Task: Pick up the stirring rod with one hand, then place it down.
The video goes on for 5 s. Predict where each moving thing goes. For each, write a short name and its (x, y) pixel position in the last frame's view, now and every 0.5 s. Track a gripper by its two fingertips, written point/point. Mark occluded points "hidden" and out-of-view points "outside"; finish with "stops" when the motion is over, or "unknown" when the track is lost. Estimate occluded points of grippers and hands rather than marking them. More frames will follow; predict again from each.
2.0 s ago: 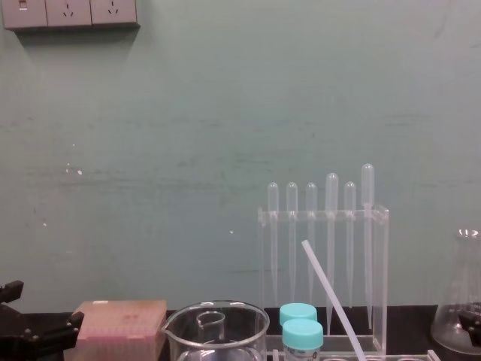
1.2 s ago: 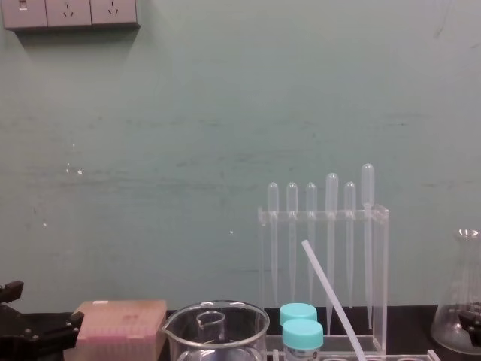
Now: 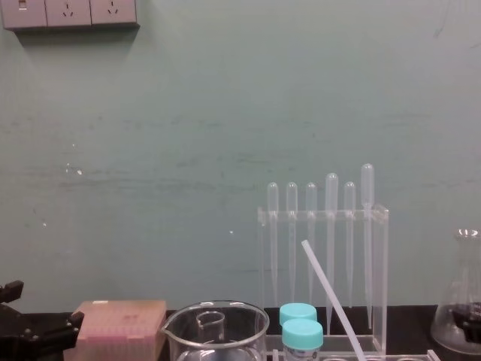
white plastic stirring rod: (353, 341) (353, 341) (353, 341) (353, 341) (353, 341) (353, 340) (352, 329) (363, 237) (395, 147) (404, 157) (399, 167)
right black gripper: (455, 317)/(479, 301) (358, 253)/(403, 243) (292, 278)/(334, 265) (283, 285)/(324, 270) (289, 281)/(318, 271) (299, 279)/(313, 274) (306, 264)/(313, 261) (335, 167)/(343, 164) (372, 75)/(380, 72) (378, 86)/(386, 83) (374, 96)/(381, 93)

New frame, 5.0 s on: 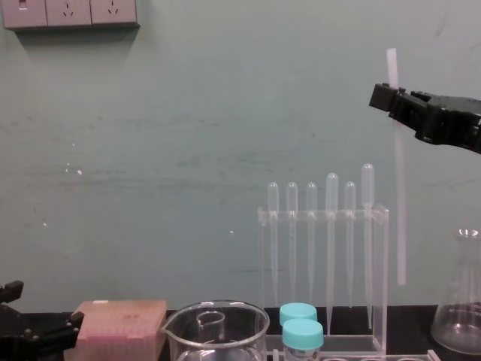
white plastic stirring rod: (399, 167) (398, 171) (398, 171) (397, 174) (395, 178) (393, 181) (392, 184) (388, 196) (380, 247) (366, 286) (365, 312)
right black gripper: (374, 96)/(381, 93) (371, 101)/(379, 98) (371, 101)/(379, 98) (370, 104)/(377, 101) (368, 108)/(375, 105) (366, 111)/(373, 108) (364, 114)/(372, 111) (361, 126)/(369, 123) (351, 176)/(359, 172) (336, 213)/(344, 210) (333, 241)/(341, 237)

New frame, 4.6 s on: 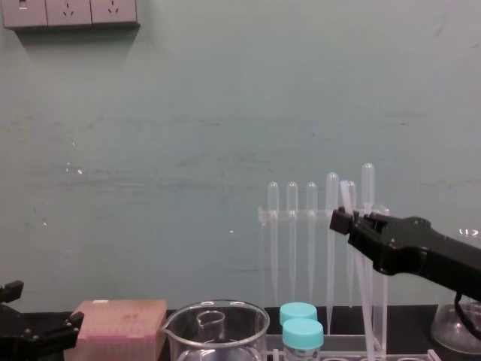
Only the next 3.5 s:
white plastic stirring rod: (363, 293) (365, 317) (365, 333) (362, 337) (359, 340) stops
right black gripper: (333, 220)/(340, 217) (333, 246)/(341, 242) (331, 261)/(343, 255) (324, 260)/(348, 249) (318, 260)/(352, 243) (350, 273)/(387, 255) (391, 289)/(430, 273) (433, 306)/(472, 291)

